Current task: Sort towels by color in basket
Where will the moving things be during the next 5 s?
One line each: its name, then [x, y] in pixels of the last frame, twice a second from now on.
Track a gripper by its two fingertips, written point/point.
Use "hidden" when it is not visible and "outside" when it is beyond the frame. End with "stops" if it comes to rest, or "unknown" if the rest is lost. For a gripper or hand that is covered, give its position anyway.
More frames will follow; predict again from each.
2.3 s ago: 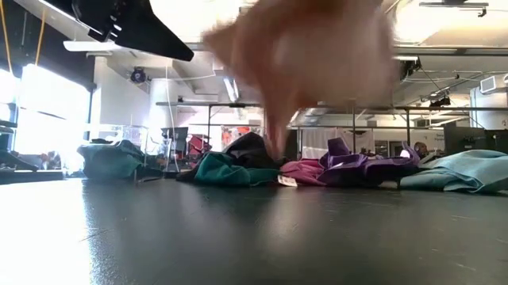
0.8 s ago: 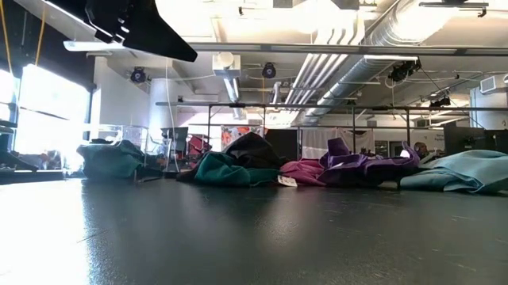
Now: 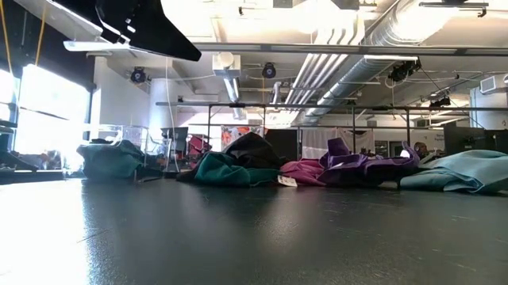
left gripper: [198, 60]/[201, 54] [199, 61]/[201, 54] [199, 61]/[202, 55] [200, 63]/[203, 56] [204, 66]/[207, 60] stops

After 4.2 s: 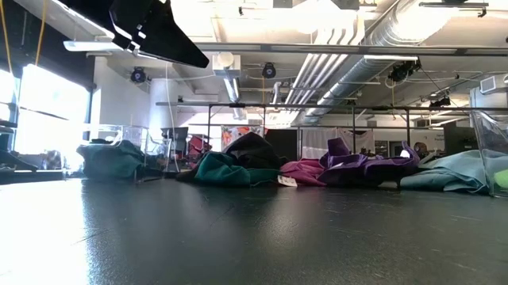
left gripper: [206, 67]/[210, 61] [206, 67]/[210, 61] [206, 67]/[210, 61] [206, 67]/[210, 61] [206, 67]/[210, 61] [206, 67]/[210, 61] [206, 67]/[210, 61] [206, 67]/[209, 61] [206, 68]/[209, 62] [227, 111]/[230, 106] [245, 119]/[239, 118]
right gripper: outside outside outside outside outside [460, 127]/[464, 127] [478, 122]/[483, 122] [476, 110]/[482, 112] [341, 86]/[355, 93] [301, 95]/[319, 104] [301, 113]/[319, 120]

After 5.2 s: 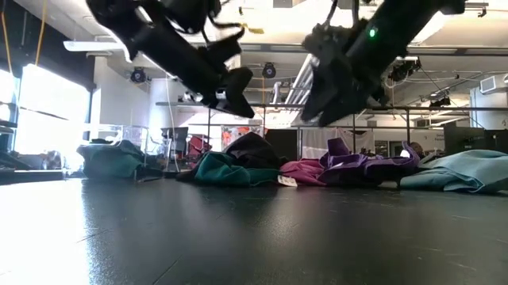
black towel: [238, 158] [239, 159] [240, 160] [234, 96] [201, 64] [150, 90] [135, 116] [134, 117] [132, 130] [130, 143] [128, 143]
left gripper: [252, 117]/[240, 118] [251, 137]/[239, 137] [251, 158]/[238, 156] [230, 62]/[221, 60] [194, 13]/[188, 12] [150, 45]/[145, 46] [139, 79]/[130, 82] [134, 74]/[122, 74] [133, 99]/[127, 98] [132, 128]/[128, 128] [157, 107]/[152, 109]
right gripper: [302, 120]/[320, 126] [296, 145]/[308, 149] [291, 169]/[295, 173] [285, 162]/[290, 166] [282, 158]/[287, 162] stops

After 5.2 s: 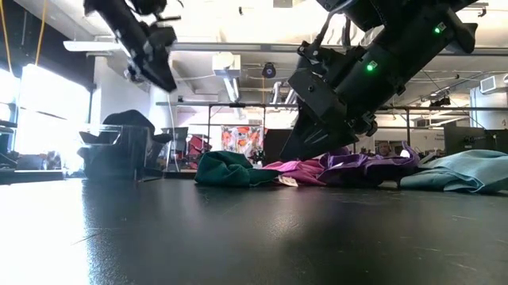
black towel: [127, 142] [127, 139] [124, 143] [124, 145] [124, 145] [124, 149] [124, 149] [124, 150] [127, 151] [132, 151] [135, 152]
clear plastic bin with teal towel: [113, 152] [113, 152] [113, 152] [113, 152] [113, 152] [115, 152] [115, 152] [115, 152] [119, 152] [125, 153] [129, 153]
left gripper: [175, 89]/[170, 92] [161, 136]/[155, 138] [142, 146]/[137, 146] [149, 131]/[145, 131] [119, 118]/[115, 118] [126, 152]/[122, 152] [120, 137]/[116, 137] [114, 142]/[110, 142] [119, 147]/[114, 147] [128, 134]/[124, 134] [125, 134]/[120, 134]

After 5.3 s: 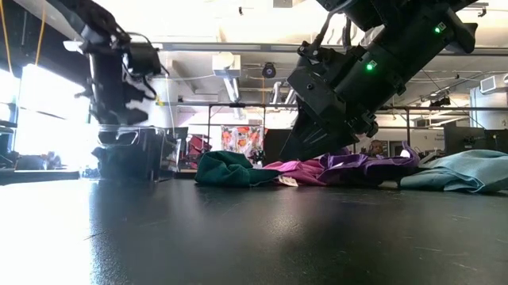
clear plastic bin with teal towel: [129, 153] [129, 153] [119, 153] stops
left gripper: [112, 146]/[107, 146] [121, 166]/[116, 166] [113, 168]/[109, 168] [121, 142]/[117, 142] [133, 146]/[128, 147] [136, 144]/[132, 144] [143, 130]/[139, 131] [185, 100]/[185, 98] [230, 104]/[233, 100] [256, 131]/[258, 127] [259, 146]/[262, 142]
right gripper: [279, 158]/[284, 162] [279, 158]/[284, 162] [279, 158]/[284, 162] [279, 158]/[284, 162] [279, 158]/[284, 162] [279, 158]/[284, 162] [279, 158]/[284, 162] [279, 158]/[284, 162] [298, 132]/[303, 135] [295, 132]/[303, 134] [279, 148]/[287, 150]

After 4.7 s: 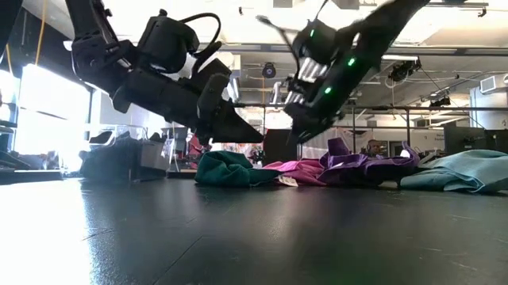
pink towel: [305, 172] [291, 166] [297, 124] [325, 32] hidden hidden hidden [484, 4] hidden hidden hidden
purple towel: [366, 167] [360, 166] [353, 166] [346, 167] stops
left gripper: [261, 142]/[264, 138] [258, 149]/[261, 144] [256, 155]/[258, 150] [255, 158]/[257, 154] [255, 158]/[257, 154] [255, 158]/[257, 154] [255, 156]/[257, 151] stops
right gripper: [286, 144]/[295, 146] [275, 150]/[282, 153] [285, 108]/[290, 111] outside outside outside outside outside outside outside outside

